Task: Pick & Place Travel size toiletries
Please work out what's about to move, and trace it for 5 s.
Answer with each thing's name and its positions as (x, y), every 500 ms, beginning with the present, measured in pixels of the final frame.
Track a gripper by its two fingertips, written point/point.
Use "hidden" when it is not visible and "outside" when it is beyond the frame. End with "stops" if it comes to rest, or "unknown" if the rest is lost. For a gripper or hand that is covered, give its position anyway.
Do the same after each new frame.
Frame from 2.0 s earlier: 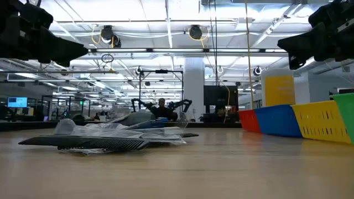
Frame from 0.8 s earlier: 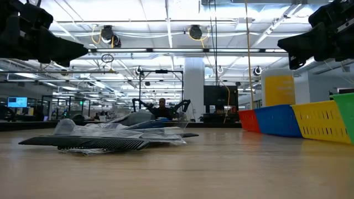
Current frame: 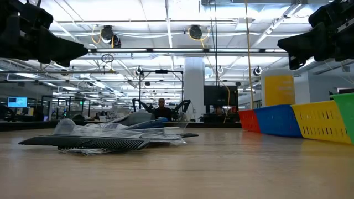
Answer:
blue razor: (145, 125) (145, 125) (145, 125) (145, 125) (145, 125) (145, 125) (145, 125) (164, 108) (287, 70) hidden hidden
robot's left gripper: (88, 49)/(84, 46) (80, 4)/outside (119, 32)/(116, 26) (125, 46)/(127, 44) (121, 71)/(122, 68) (123, 74)/(123, 69) (127, 85)/(128, 80) stops
robot's right gripper: (279, 64)/(279, 64) (279, 45)/(279, 45) (269, 45)/(269, 45) (239, 74)/(239, 74) (179, 76)/(179, 78) (153, 107)/(154, 113) (139, 130)/(140, 130) (161, 110)/(161, 112) (299, 62)/(295, 67) outside/(349, 105) (351, 116)/(338, 120)

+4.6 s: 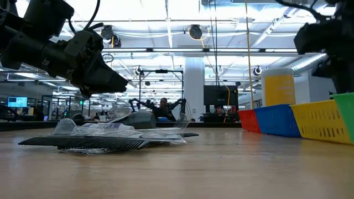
black comb in clear wrapper: (158, 135) (158, 135) (158, 135) (158, 135) (159, 136) (165, 136) (161, 136) (175, 137) (178, 136) (178, 135) (206, 133)
black comb: (86, 143) (86, 143) (86, 143) (86, 143) (90, 142) (107, 141) (95, 143) stops
black comb in clear wrapper: (119, 146) (119, 146) (119, 146) (119, 146) (125, 146) (151, 145) (155, 145) (162, 145) (160, 145) (157, 146) (174, 145)
grey razor: (137, 121) (137, 121) (137, 121) (137, 121) (138, 121) (141, 121) (141, 121) (141, 121) (142, 121) (143, 122) (145, 123)
small white toothpaste tube: (110, 130) (110, 130) (110, 130) (110, 130) (112, 130) (121, 130) (124, 128) (133, 130) (141, 130) (146, 129) (155, 129)
green basket: (347, 116) (350, 113) (352, 111) stops
robot's left gripper: (127, 88)/(128, 83) (129, 83)/(130, 78) (129, 75)/(129, 69) (114, 79)/(104, 71) (124, 140)/(124, 140) (142, 140)/(142, 140) (120, 123)/(120, 123) (139, 154)/(139, 154) (159, 125)/(159, 125) (152, 138)/(152, 138) (185, 151)/(185, 151)
robot's right gripper: outside/(345, 114) (344, 105)/(332, 111) (243, 53)/(238, 66) (199, 104)/(201, 123) (182, 119)/(187, 142) (184, 127)/(189, 145) (183, 124)/(188, 145) (184, 126)/(189, 146) (195, 144)/(200, 158) (189, 137)/(196, 156) (188, 138)/(196, 156)

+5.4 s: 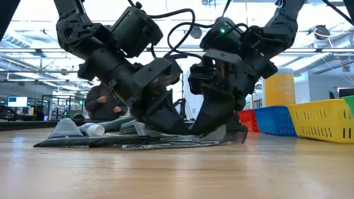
black comb in clear wrapper: (207, 133) (248, 91) (281, 33) hidden hidden hidden hidden hidden hidden hidden hidden
grey razor: (121, 123) (121, 123) (121, 123) (121, 123) (121, 123) (121, 123) (121, 123) (122, 123) (136, 113) (173, 95) (226, 86)
green basket: (352, 111) (352, 111) (352, 111) (352, 111) (345, 117) stops
robot's left gripper: (181, 144)/(182, 143) (163, 110)/(163, 109) (171, 100)/(171, 100) (175, 95)/(175, 95) (177, 88)/(177, 87) (140, 29)/(140, 29) (113, 88)/(116, 87) (129, 123)/(135, 124) (135, 128)/(138, 130) (186, 82)/(188, 75) (257, 51)/(263, 42)
robot's right gripper: (199, 153)/(199, 155) (220, 98)/(220, 98) outside outside outside (251, 15)/(243, 28) (202, 88)/(201, 97) (215, 97)/(214, 102) (221, 97)/(221, 101) (252, 37)/(247, 49) (271, 12)/(263, 26)

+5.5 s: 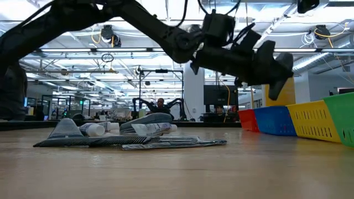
small white toothpaste tube: (154, 129) (154, 129) (154, 129) (154, 129) (154, 129) (154, 129) (154, 129) (164, 124) (213, 99) hidden hidden
robot's left gripper: (281, 77)/(290, 73) (275, 98)/(285, 95) (274, 84)/(285, 77) (231, 71)/(235, 67) (178, 76)/(182, 72) (150, 99)/(154, 97) (136, 108)/(141, 106) stops
robot's right gripper: outside outside/(282, 9) outside/(282, 11) (290, 34)/(278, 47) (258, 66)/(252, 78) (207, 82)/(204, 93) (167, 122)/(161, 122) (163, 133)/(161, 131) (205, 108)/(204, 108) (268, 110)/(268, 109) (270, 118)/(270, 116)

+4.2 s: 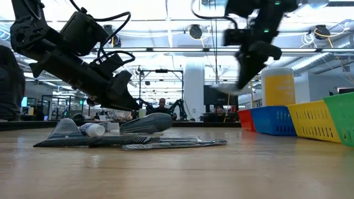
grey razor: (146, 123) (146, 123) (146, 123) (146, 123) (146, 123) (146, 123) (146, 123) (166, 119) (194, 107) (209, 99) (244, 98)
robot's left gripper: (135, 109)/(140, 108) (135, 108)/(140, 107) (135, 108)/(141, 107) (138, 105)/(143, 103) (139, 105)/(144, 103) (150, 96)/(153, 94) (140, 118)/(146, 117) (162, 131)/(165, 131) (201, 112)/(204, 110) (208, 102)/(212, 99) (200, 56)/(203, 41)
robot's right gripper: (240, 94)/(240, 94) (269, 118)/(269, 118) (267, 111)/(269, 109) (241, 68)/(239, 73) (215, 74)/(213, 76) (207, 81)/(208, 82) (208, 81)/(208, 82) (204, 81)/(205, 84) (209, 96)/(205, 100) (208, 98)/(206, 100) (233, 86)/(230, 90)

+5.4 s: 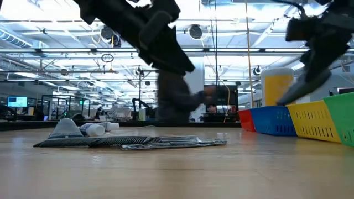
small white toothpaste tube: (103, 127) (103, 127) (103, 127) (103, 127) (103, 127) (104, 127) (110, 127) (113, 127) (121, 121) (134, 112) (170, 99)
robot's left gripper: (186, 73)/(193, 69) (185, 74)/(192, 69) (145, 70)/(152, 67) (112, 83)/(119, 77) (92, 110)/(101, 106) (88, 127)/(92, 127) (103, 126)/(104, 126) (114, 116)/(115, 115) (107, 128)/(113, 125) (127, 120)/(128, 120) (167, 100)/(167, 100)
robot's right gripper: (304, 88)/(301, 92) (297, 102)/(293, 106) (254, 61)/(250, 73) (202, 56)/(201, 70) (167, 89)/(170, 98) (168, 90)/(171, 98) (169, 92)/(172, 100) (169, 92)/(172, 100) (170, 96)/(173, 102) (171, 99)/(172, 101) (177, 92)/(179, 101)

